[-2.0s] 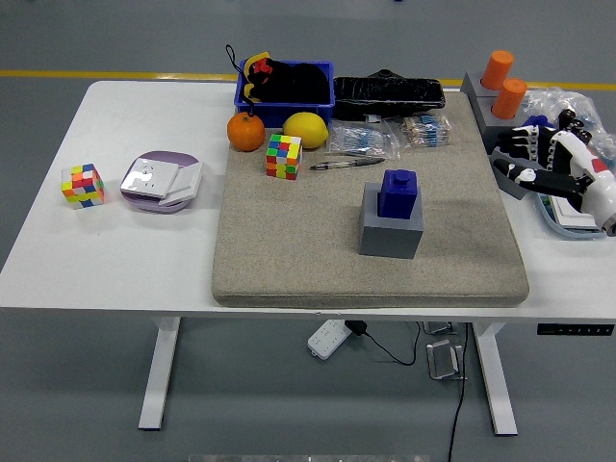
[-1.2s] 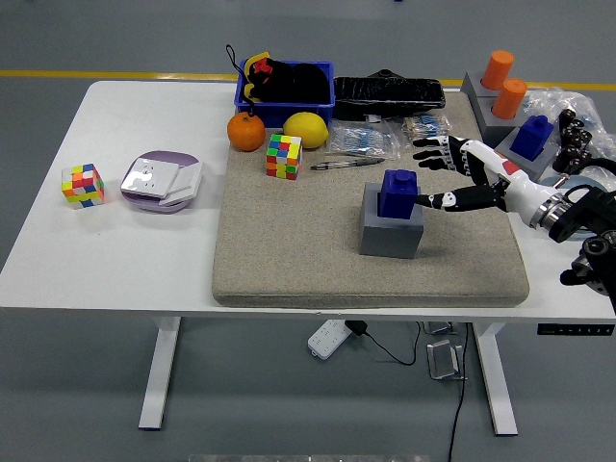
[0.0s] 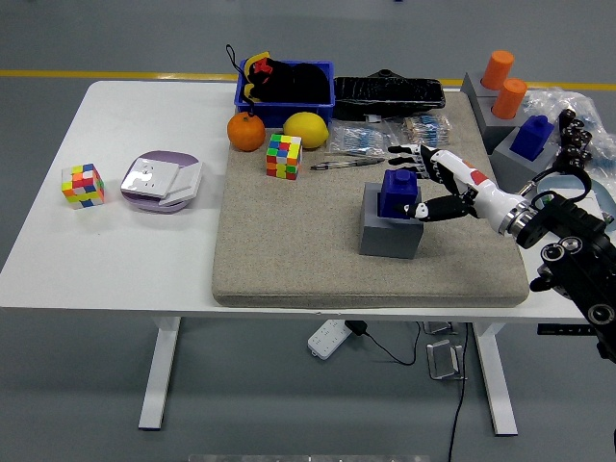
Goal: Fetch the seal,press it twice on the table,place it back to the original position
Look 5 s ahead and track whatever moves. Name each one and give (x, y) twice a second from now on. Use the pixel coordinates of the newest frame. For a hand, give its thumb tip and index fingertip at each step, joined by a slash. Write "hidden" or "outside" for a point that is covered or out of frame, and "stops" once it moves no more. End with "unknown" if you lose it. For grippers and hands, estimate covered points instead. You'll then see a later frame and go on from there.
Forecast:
dark blue square seal: (398, 195) (398, 196) (400, 190) (413, 177) (473, 182) (479, 213) (474, 226) (472, 198) (439, 167) (403, 186) (398, 191)
white and black robot hand: (396, 208)/(388, 149) (395, 210)/(384, 162) (401, 204)/(387, 159) (416, 190)/(401, 146) (471, 194)/(464, 151) (477, 223)/(470, 182) (473, 234)/(466, 197) (472, 209)/(465, 167) (441, 179)/(431, 134) (403, 196)/(390, 154) (397, 201)/(384, 159)

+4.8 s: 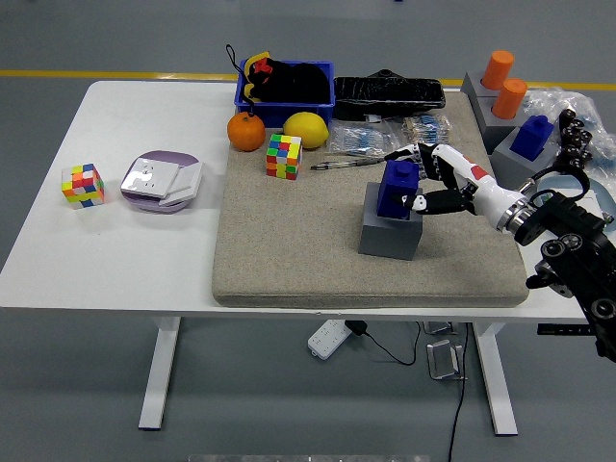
white and black robot hand: (398, 199)/(384, 158) (397, 203)/(383, 162) (395, 206)/(381, 165) (393, 209)/(380, 164) (390, 211)/(378, 162) (389, 212)/(377, 162) (386, 206)/(384, 148) (425, 170)/(430, 122) (507, 144)/(518, 111) (571, 156)/(580, 121) (589, 162)/(604, 128)

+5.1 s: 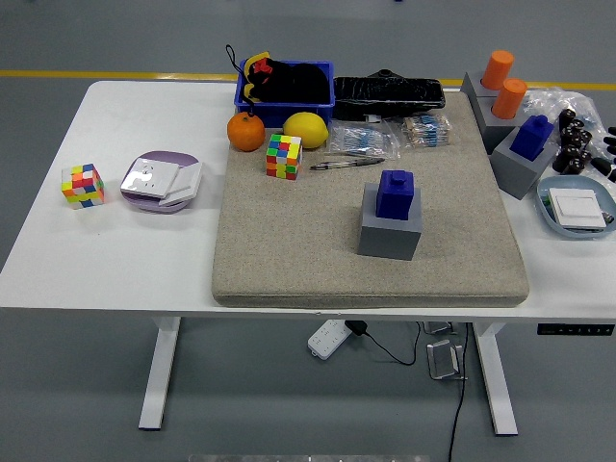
white and black robot hand: (592, 162)/(608, 129) (603, 163)/(614, 130) (604, 164)/(614, 131) (605, 165)/(614, 132) stops

